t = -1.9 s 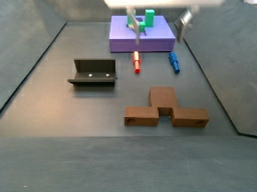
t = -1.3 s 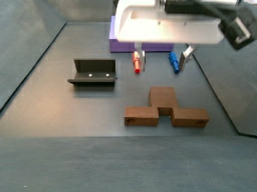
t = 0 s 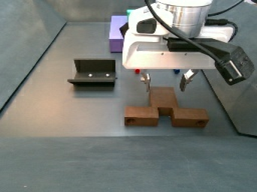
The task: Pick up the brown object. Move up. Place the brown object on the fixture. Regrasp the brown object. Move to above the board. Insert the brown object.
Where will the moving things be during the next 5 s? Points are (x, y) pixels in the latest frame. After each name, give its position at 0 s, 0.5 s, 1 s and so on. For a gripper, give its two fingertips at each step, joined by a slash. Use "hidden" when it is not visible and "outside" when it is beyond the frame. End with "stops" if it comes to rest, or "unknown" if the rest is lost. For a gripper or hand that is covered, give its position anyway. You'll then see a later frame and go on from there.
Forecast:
brown T-shaped block: (166, 109) (166, 109) (166, 109) (166, 109) (168, 109) (169, 108) (174, 109) (180, 103) (176, 95) (158, 85) (138, 69)
gripper: (146, 88)/(179, 89) (147, 88)/(179, 90) (147, 93)/(179, 95) (147, 96)/(178, 98) (156, 97)/(170, 97) (155, 96)/(169, 96) (159, 95)/(173, 96) (161, 95)/(176, 95) (163, 83)/(179, 84) (146, 72)/(161, 74) (129, 58)/(143, 60)

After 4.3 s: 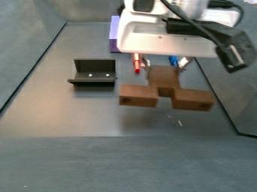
brown T-shaped block: (165, 91) (146, 75) (127, 62) (114, 55) (102, 53) (90, 53) (89, 60) (90, 62) (89, 64) (87, 65) (87, 65)
gripper: (153, 77)/(168, 78) (136, 65)/(150, 67) (120, 48)/(134, 49) (107, 40)/(121, 41) (96, 37)/(110, 38) (85, 37)/(99, 38) (84, 45)/(97, 46) (85, 47)/(98, 49) (85, 49)/(98, 50) (83, 49)/(95, 50) (82, 50)/(95, 51)

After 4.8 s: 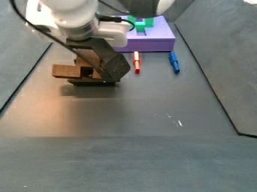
gripper: (83, 49)/(95, 50) (76, 50)/(100, 51) (72, 37)/(101, 38) (65, 22)/(96, 26) (58, 18)/(88, 22) (57, 13)/(86, 16) (55, 11)/(85, 12) (55, 23)/(87, 22) (58, 29)/(90, 28) (59, 38)/(90, 37) (67, 43)/(97, 42)

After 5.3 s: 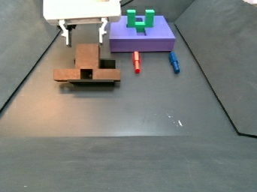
gripper: (69, 45)/(99, 44) (73, 50)/(103, 49) (76, 56)/(105, 55) (77, 60)/(106, 59) (85, 60)/(98, 59) (84, 58)/(97, 57) (84, 58)/(96, 58) (85, 60)/(98, 59) (72, 5)/(89, 5) outside outside

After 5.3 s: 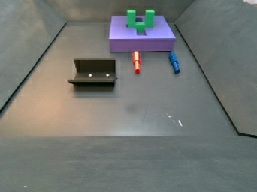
brown T-shaped block: hidden hidden hidden hidden hidden hidden hidden (141, 1) (137, 2) (140, 5) (141, 7)

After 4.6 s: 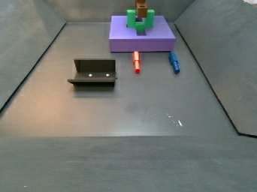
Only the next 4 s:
brown T-shaped block: (141, 5) (141, 8) (141, 11) (140, 16) (139, 17) (140, 18) (141, 18) (140, 20) (140, 22)
gripper: outside outside outside/(140, 2) (137, 3)/(138, 6) (137, 7)/(137, 11) (137, 7)/(138, 10) (138, 8)/(139, 11) (137, 10)/(138, 13) (137, 13)/(138, 17)

